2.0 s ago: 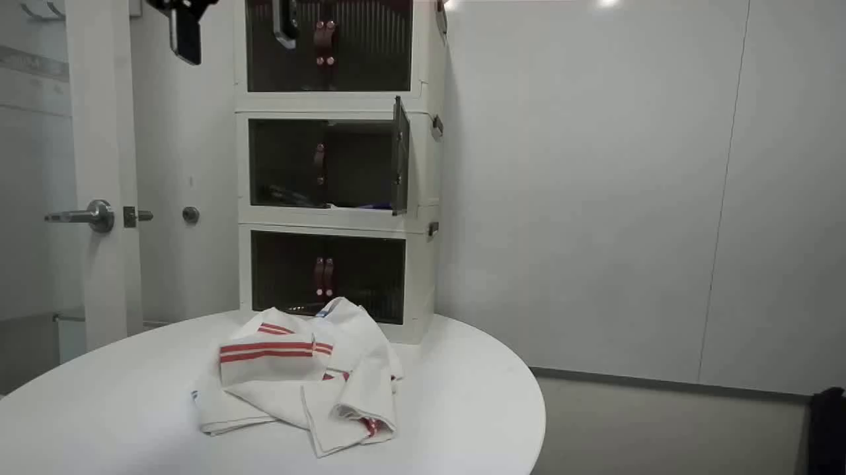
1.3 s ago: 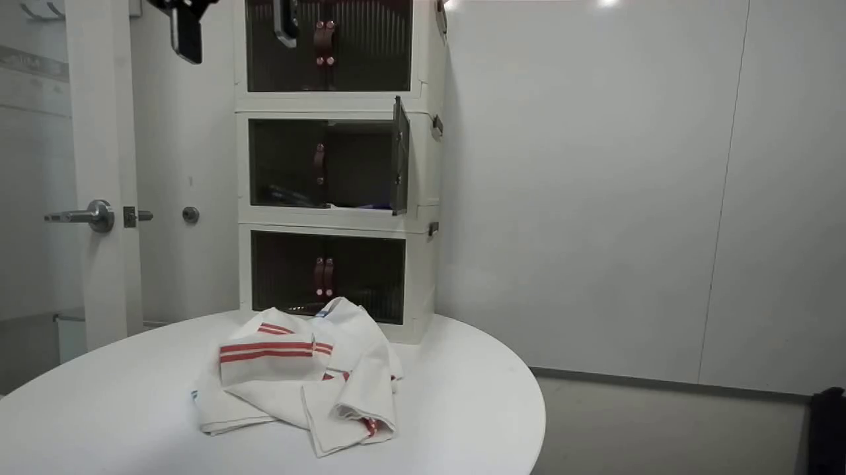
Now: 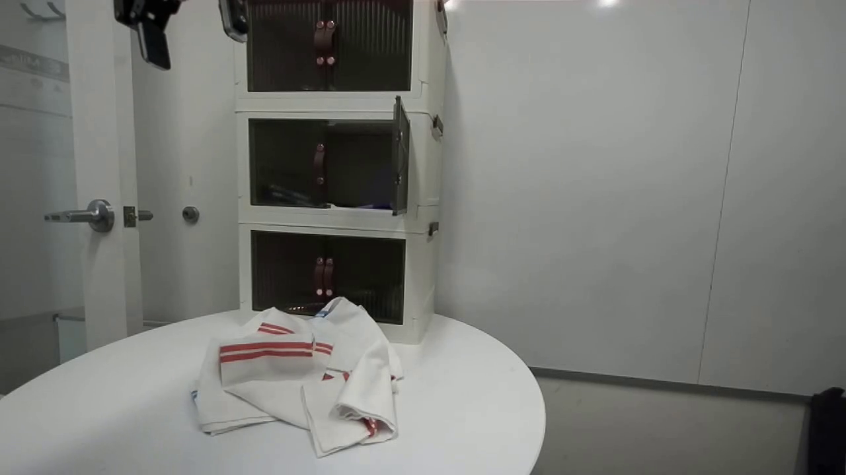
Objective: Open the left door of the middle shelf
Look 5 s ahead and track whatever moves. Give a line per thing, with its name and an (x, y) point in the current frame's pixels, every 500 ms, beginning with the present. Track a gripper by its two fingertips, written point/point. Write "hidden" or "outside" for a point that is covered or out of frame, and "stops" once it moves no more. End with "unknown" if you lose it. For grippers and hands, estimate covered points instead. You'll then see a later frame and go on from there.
gripper: (235, 38)/(164, 67) (224, 24)/(171, 70) (229, 10)/(190, 71) (235, 24)/(205, 87) (223, 44)/(198, 103) (223, 45)/(197, 103) (219, 59)/(201, 113) (233, 65)/(222, 112) (249, 81)/(240, 123) (258, 93)/(250, 130) (269, 104)/(262, 139)

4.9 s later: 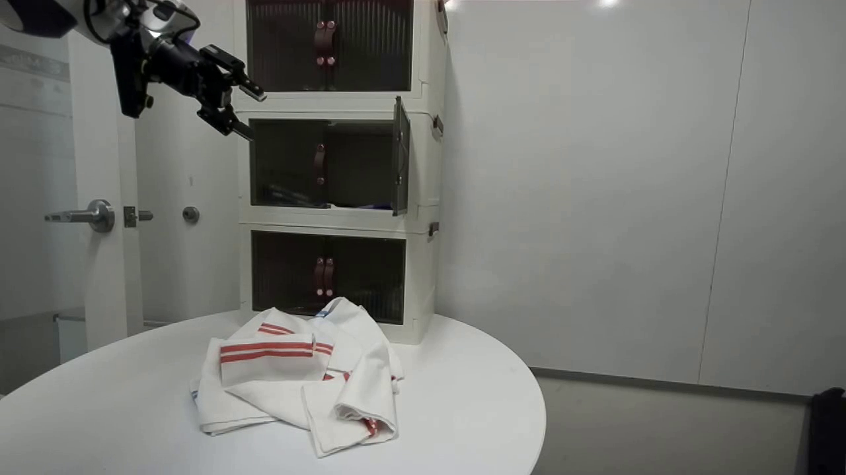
gripper: (265, 100)/(257, 136) (282, 116)/(276, 149) (295, 123)/(290, 154) (310, 129)/(304, 159) (309, 131)/(303, 159) (321, 135)/(314, 161) (325, 140)/(317, 165) (324, 142)/(315, 166) stops

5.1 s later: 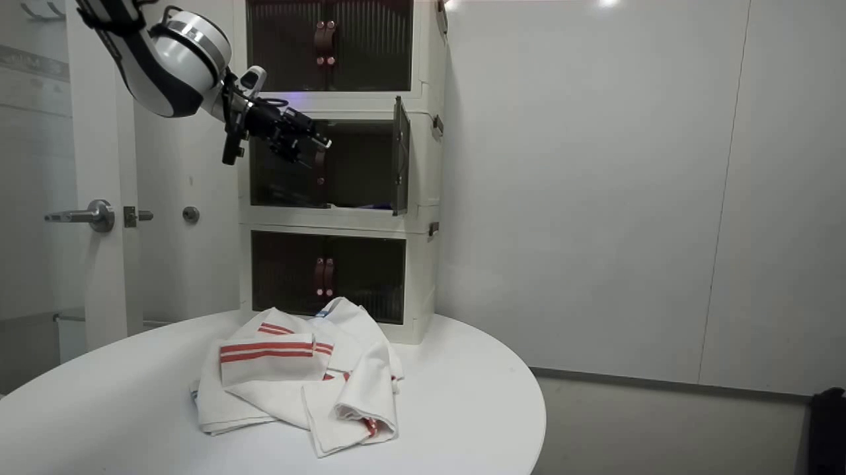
gripper: (329, 145)/(316, 164) (330, 145)/(318, 162) (329, 151)/(321, 161) (323, 159)/(322, 160) (323, 160)/(323, 160) (299, 156)/(299, 156) (272, 152)/(272, 153) (248, 132)/(243, 146) (244, 112)/(231, 141) (300, 97)/(279, 132) (293, 91)/(260, 120)

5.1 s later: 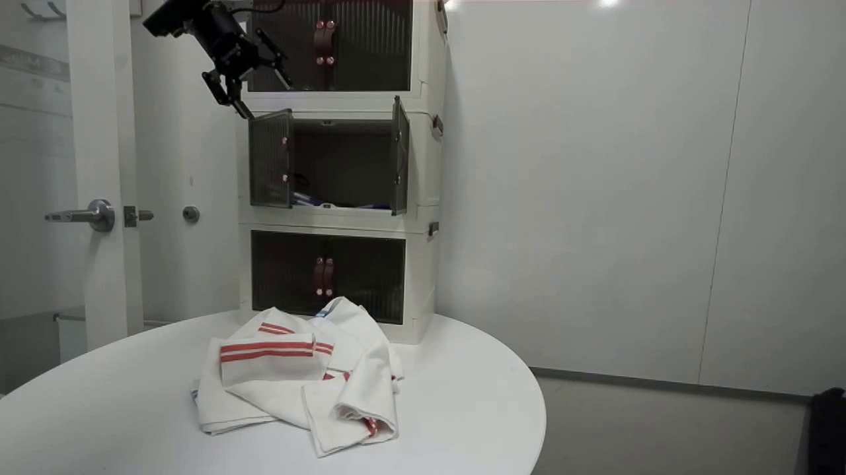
dark translucent ribbed cabinet door with strap handle: (271, 160) (271, 160) (271, 160) (271, 160) (271, 160) (271, 160) (271, 160) (271, 160) (268, 159) (258, 158) (248, 157)
gripper: (290, 90)/(255, 118) (302, 85)/(261, 108) (291, 89)/(249, 108) (260, 87)/(218, 102) (277, 88)/(238, 105) (282, 93)/(246, 110) (295, 98)/(259, 116) (307, 106)/(273, 124) (306, 121)/(271, 138) (285, 129)/(247, 145) (274, 122)/(234, 137)

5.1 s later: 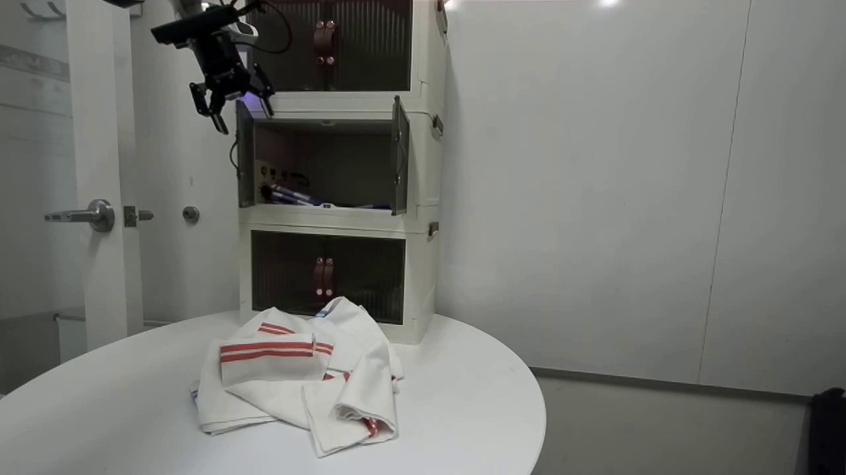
dark translucent ribbed cabinet door with strap handle: (246, 157) (242, 157) (227, 156) (225, 156) (222, 156) (215, 156) stops
gripper: (271, 119)/(230, 134) (249, 120)/(205, 131) (228, 129)/(185, 137) (231, 130)/(193, 138) (207, 129)/(174, 134) (161, 134)/(129, 137) (142, 128)/(110, 135) (71, 53)/(35, 69) (150, 40)/(125, 63) (188, 62)/(168, 81) (228, 66)/(210, 88)

